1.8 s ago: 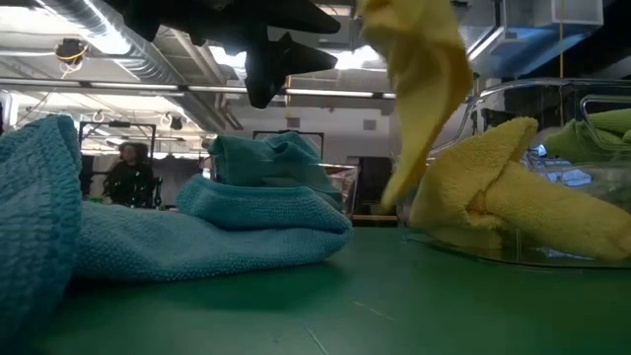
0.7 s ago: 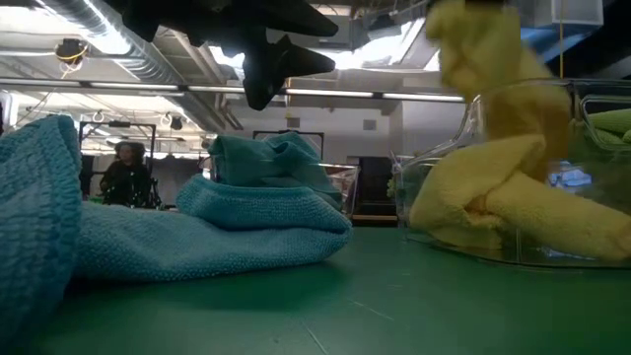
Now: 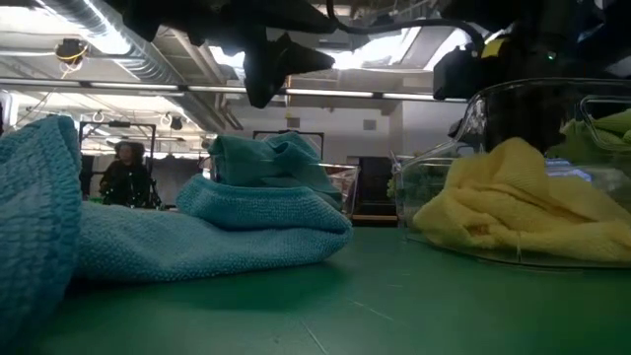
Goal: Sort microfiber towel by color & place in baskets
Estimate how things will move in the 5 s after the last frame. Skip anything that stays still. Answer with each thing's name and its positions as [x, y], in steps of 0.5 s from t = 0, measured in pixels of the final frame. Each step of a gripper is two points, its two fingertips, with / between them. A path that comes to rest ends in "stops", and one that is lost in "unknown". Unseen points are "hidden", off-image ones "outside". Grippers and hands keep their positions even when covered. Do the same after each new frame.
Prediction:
yellow microfiber towel: [527, 183] [523, 181] [523, 177] [520, 177] stops
blue microfiber towel: [143, 233] [143, 233] [143, 233] [143, 233] [143, 233] [146, 237] [164, 254] [192, 254] [286, 120] [306, 59] [302, 76]
robot's left gripper: [332, 55]/[330, 24] [318, 36]/outside [182, 67]/[138, 15] [76, 71]/outside [85, 120]/[21, 79] [87, 218]/[31, 207] [93, 285]/[55, 284] [182, 193]/[181, 192] [263, 39]/[263, 39] outside [291, 25]/[291, 25]
robot's right gripper: [482, 204]/[479, 204] [484, 202]/[472, 203] [485, 174]/[462, 180] [477, 120]/[455, 133] [476, 111]/[454, 127] [496, 102]/[470, 125] [503, 101]/[476, 125] [511, 95]/[483, 119] [486, 95]/[464, 114] stops

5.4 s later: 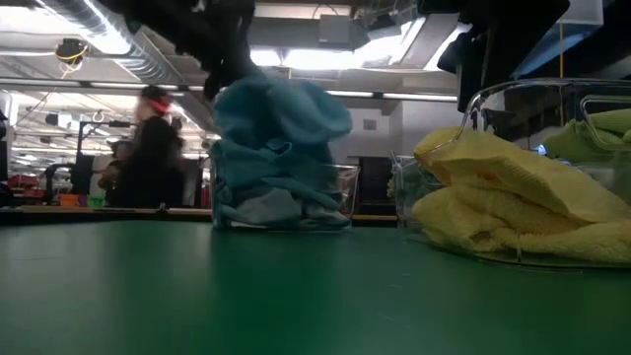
blue microfiber towel: [279, 120] [288, 163] [290, 168] [294, 170] [299, 171] [304, 171] stops
clear basket of blue towels: [284, 193] [284, 193] [285, 194] [288, 194] [292, 194] [296, 194] stops
robot's left gripper: [274, 84]/[274, 84] [265, 158]/[265, 158] [257, 201]/[257, 201] [274, 186]/[278, 184] [284, 160]/[290, 156] [278, 116]/[283, 112] [263, 19]/[265, 11] outside outside outside [175, 18]/[168, 6]
robot's right gripper: [484, 95]/[463, 113] [483, 94]/[462, 113] [483, 94]/[461, 113] [481, 95]/[460, 113] [482, 95]/[461, 114] [485, 94]/[463, 113] [486, 95]/[465, 113] [443, 7]/[443, 8] outside outside [494, 26]/[492, 30]

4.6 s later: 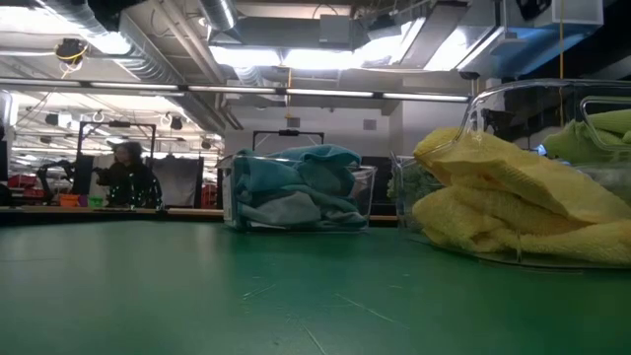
robot's left gripper: outside [178, 29]/[171, 17] [176, 48]/[165, 36] [180, 74]/[170, 63] [180, 74]/[170, 63] [180, 76]/[170, 65] [176, 69]/[165, 57] [162, 39]/[148, 25] [151, 18]/[136, 3] stops
robot's right gripper: outside [492, 38]/[489, 41] [478, 52]/[476, 55] [482, 55]/[479, 58] [489, 101]/[486, 103] [498, 156]/[495, 157] [497, 135]/[495, 136] [500, 94]/[497, 96] [507, 101]/[504, 103] [512, 80]/[509, 82] [504, 85]/[502, 87]

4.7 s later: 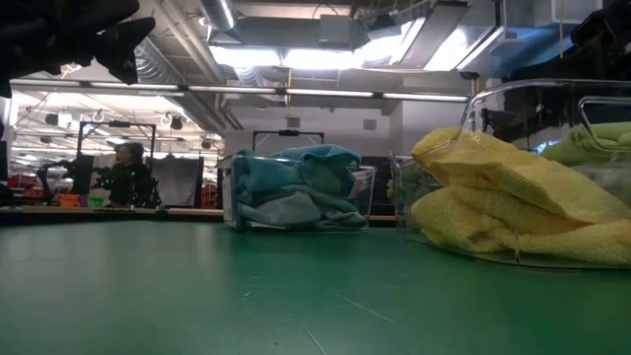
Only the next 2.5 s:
robot's right gripper: [512, 79]/[509, 82] [501, 87]/[499, 89] stops

